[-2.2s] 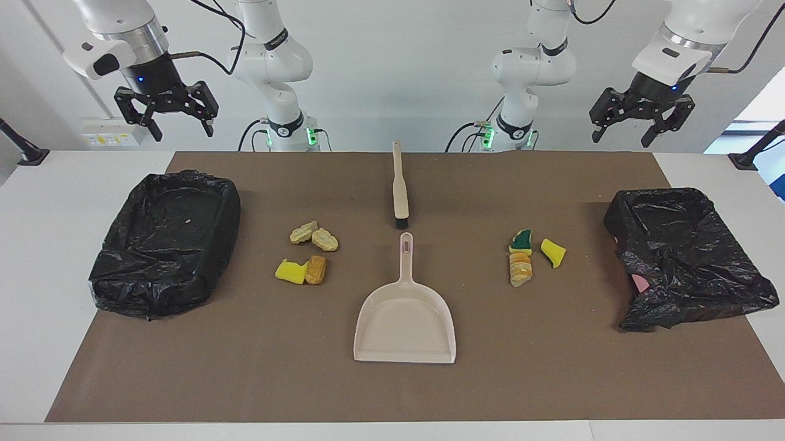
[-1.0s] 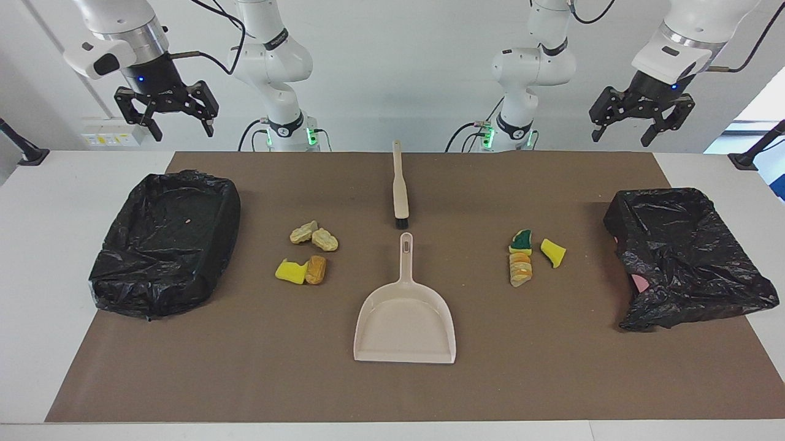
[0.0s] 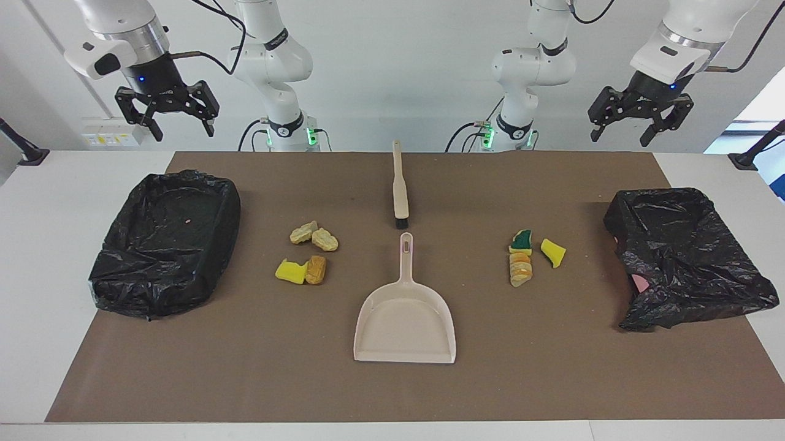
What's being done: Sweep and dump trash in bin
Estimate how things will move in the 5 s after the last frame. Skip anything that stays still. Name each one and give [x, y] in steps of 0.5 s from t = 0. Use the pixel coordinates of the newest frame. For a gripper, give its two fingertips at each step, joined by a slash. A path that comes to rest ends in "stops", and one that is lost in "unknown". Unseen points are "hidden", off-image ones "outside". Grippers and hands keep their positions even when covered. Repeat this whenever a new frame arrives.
beige hand brush: [400, 191] [400, 191] [400, 191] [400, 191] [400, 191] [400, 191] [400, 191] [400, 191] [400, 191] [402, 190] [437, 197]
robot's left gripper: [597, 138]/[643, 142] [595, 138]/[641, 142] [569, 134]/[615, 140] [513, 123]/[554, 129] [452, 137]/[488, 143] [407, 141]/[439, 146] [381, 156]/[411, 158] [383, 163]/[411, 164] [389, 169]/[408, 169] [396, 168]/[404, 168] [422, 170]/[430, 169]

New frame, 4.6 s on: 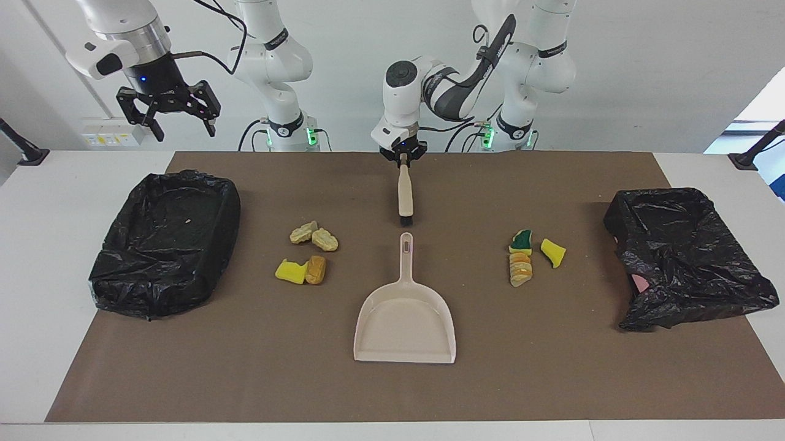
beige hand brush: [405, 189] [451, 201] [495, 213] [535, 222] [578, 226] [583, 229] [562, 233] [555, 239] [554, 241] [562, 241] [563, 241]
beige dustpan: [405, 315] [405, 315] [405, 315] [405, 315] [405, 315] [405, 315] [405, 315] [405, 315] [406, 315] [413, 298] [421, 268]
yellow sponge piece: [553, 252] [553, 252] [553, 252] [553, 252] [553, 252] [553, 252] [542, 254] stops
robot's left gripper: [399, 166]/[407, 166] [439, 175]/[447, 173] [495, 193]/[503, 190] [535, 201]/[542, 198] [559, 204]/[566, 200] [569, 205]/[577, 203] [548, 208]/[556, 207] [543, 215]/[551, 215] [544, 217]/[552, 216] stops
robot's right gripper: [164, 139]/[211, 135] [169, 141]/[216, 137] [266, 210]/[309, 207] [334, 247]/[373, 246] [368, 253]/[404, 252] [385, 258]/[420, 255] [386, 261]/[421, 259] [397, 266]/[411, 265] [396, 265]/[408, 264] [374, 241]/[384, 235] [376, 235]/[381, 226]

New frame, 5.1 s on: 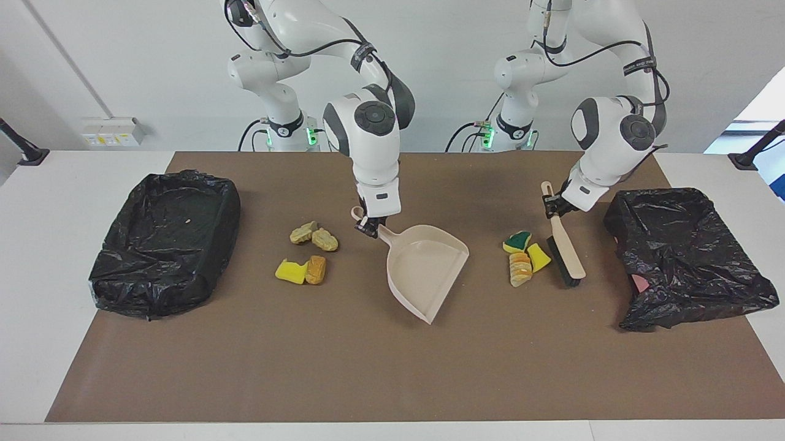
beige hand brush: [563, 241] [559, 240] [541, 238] [477, 225] [457, 221] [494, 239] [485, 238] [480, 234] [482, 227] [477, 213] [443, 186]
beige dustpan: [422, 263] [430, 242] [434, 239] [434, 239] [434, 239] [434, 239] [433, 239] [433, 239] [423, 237] [366, 226] [251, 197]
green and yellow sponge piece: [516, 241] [516, 241] [509, 241] [460, 227] [434, 221] [440, 224] [440, 224] [440, 224] [431, 223] [380, 211] [277, 184]
yellow sponge piece: [538, 257] [538, 257] [523, 256] [446, 246] [426, 244] [425, 244] [424, 243] [423, 242] [412, 239] [355, 225] [241, 194]
striped croissant piece: [520, 269] [520, 269] [514, 270] [487, 275] [486, 265] [476, 263] [458, 257] [446, 252] [435, 250] [376, 240] [260, 213]
robot's left gripper: [549, 216]/[557, 216] [547, 216]/[555, 215] [525, 214]/[534, 213] [470, 198]/[479, 198] [451, 191]/[459, 192] [509, 221]/[518, 223] [511, 224]/[519, 227] [476, 208]/[484, 211] [487, 202]/[496, 203] [465, 187]/[473, 187] [431, 162]/[439, 161]
robot's right gripper: [378, 234]/[383, 225] [385, 233]/[387, 224] [391, 233]/[391, 223] [390, 233]/[391, 223] [390, 233]/[391, 223] [390, 233]/[391, 223] [390, 233]/[391, 223] [390, 233]/[391, 223] [387, 233]/[388, 224] [321, 207]/[325, 197] [193, 169]/[202, 159]

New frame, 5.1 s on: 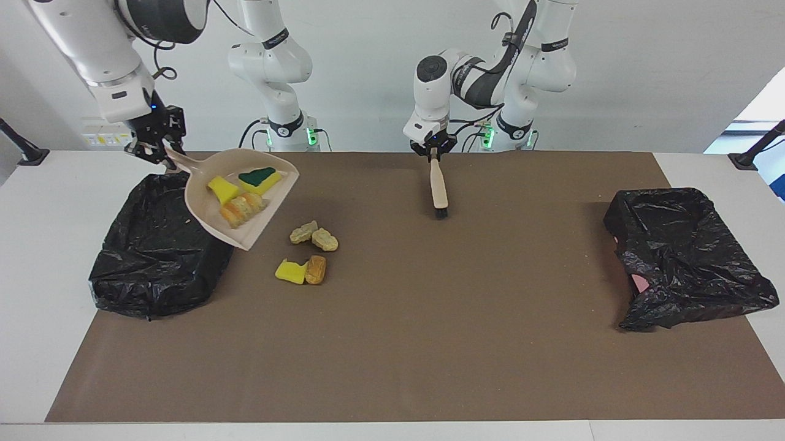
beige hand brush: [438, 181] [429, 174] [423, 169] stops
beige dustpan: [233, 192] [176, 184] [152, 188] [144, 191] [139, 189] [128, 186] [123, 187] [129, 169] [177, 182] [259, 213] [363, 264]
green and yellow sponge piece: [260, 180] [203, 174] [177, 179] [172, 184] [172, 186] [168, 196] [176, 228] stops
yellow sponge piece: [223, 189] [167, 181] [145, 186] [149, 193] [160, 199] [162, 199] [185, 201] [188, 201] [188, 201] hidden [188, 201]
striped croissant piece: [242, 208] [183, 201] [160, 204] [173, 213] [202, 222] [202, 222] [202, 222] [202, 222] [202, 222] hidden [202, 222]
robot's left gripper: [428, 161]/[436, 160] [415, 150]/[422, 150] [412, 150]/[429, 149] [426, 162]/[458, 164] [474, 156]/[512, 161] [507, 157]/[548, 163] [521, 161]/[564, 166] [557, 145]/[601, 149] [559, 136]/[603, 140] [563, 135]/[607, 139] [567, 134]/[611, 138]
robot's right gripper: [174, 168]/[183, 158] [91, 153]/[101, 144] [82, 160]/[91, 151] [86, 167]/[93, 157] [73, 161]/[79, 151] [70, 163]/[75, 152] [67, 158]/[72, 147] [61, 125]/[70, 115] [127, 129]/[141, 123] [269, 163]/[283, 160] [358, 212]/[370, 212]

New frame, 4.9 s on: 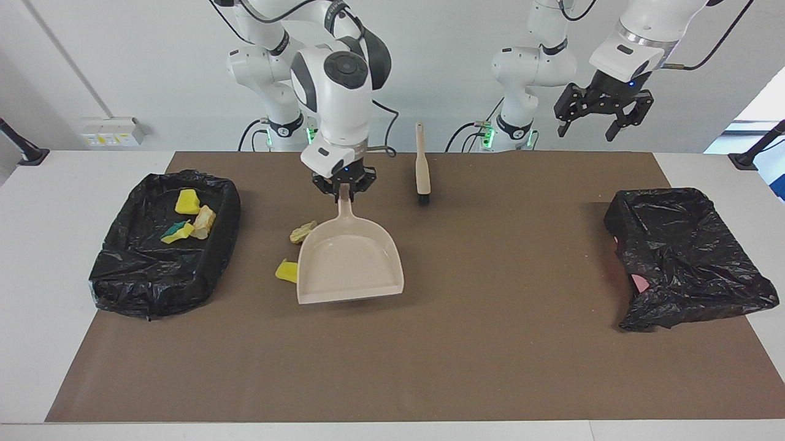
beige hand brush: [422, 169] [422, 169] [422, 169] [422, 169] [422, 169] [422, 169] [422, 169] [422, 169] [422, 169] [418, 171] [390, 174]
beige dustpan: [348, 257] [401, 283] [425, 297] [428, 303] stops
robot's left gripper: [564, 134]/[609, 137] [577, 135]/[621, 138] [584, 136]/[628, 138] [584, 136]/[627, 138] [582, 136]/[626, 138] [578, 137]/[622, 139] [527, 164]/[570, 168] [461, 199]/[501, 204] [424, 235]/[460, 240] [420, 249]/[454, 253] [411, 256]/[445, 258]
robot's right gripper: [335, 199]/[347, 198] [407, 236]/[418, 236] [420, 250]/[432, 250] [412, 250]/[433, 250] [409, 193]/[445, 192] [407, 148]/[438, 146] [403, 143]/[431, 142] [406, 141]/[431, 139] [416, 144]/[424, 144] [407, 146]/[415, 146] [355, 149]/[364, 149]

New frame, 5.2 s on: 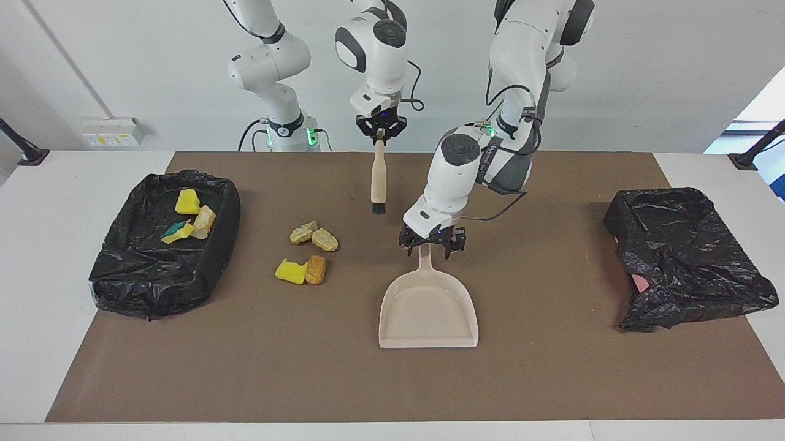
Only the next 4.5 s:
beige hand brush: [379, 174] [269, 225] [260, 239] [279, 246] [298, 241] [315, 240] [383, 225] [334, 197] [286, 194] [293, 196]
beige dustpan: [428, 304] [428, 306] [428, 293] [423, 271] [422, 254] [419, 248] [418, 244] stops
yellow sponge piece: [291, 272] [291, 272] [295, 271] [304, 270] [322, 271] [332, 273] [408, 259] [391, 276] stops
golden brown bread piece: [315, 269] [315, 269] [318, 269] [326, 269] [346, 272] [347, 274] [418, 262] [408, 263] stops
pale beige nugget: [325, 240] [325, 240] [325, 240] [325, 240] [326, 239] [329, 238] [370, 229] stops
robot's left gripper: [411, 257]/[444, 260] [422, 263]/[434, 264] [437, 237]/[449, 240] [452, 231]/[461, 239] [456, 223]/[461, 232] stops
robot's right gripper: [331, 159]/[340, 159] [260, 190]/[270, 189] [239, 212]/[249, 211] [267, 211]/[276, 209] [290, 207]/[299, 205] [337, 206]/[346, 204] [373, 192]/[382, 190] [320, 157]/[330, 156] [281, 155]/[290, 155] [304, 167]/[312, 167]

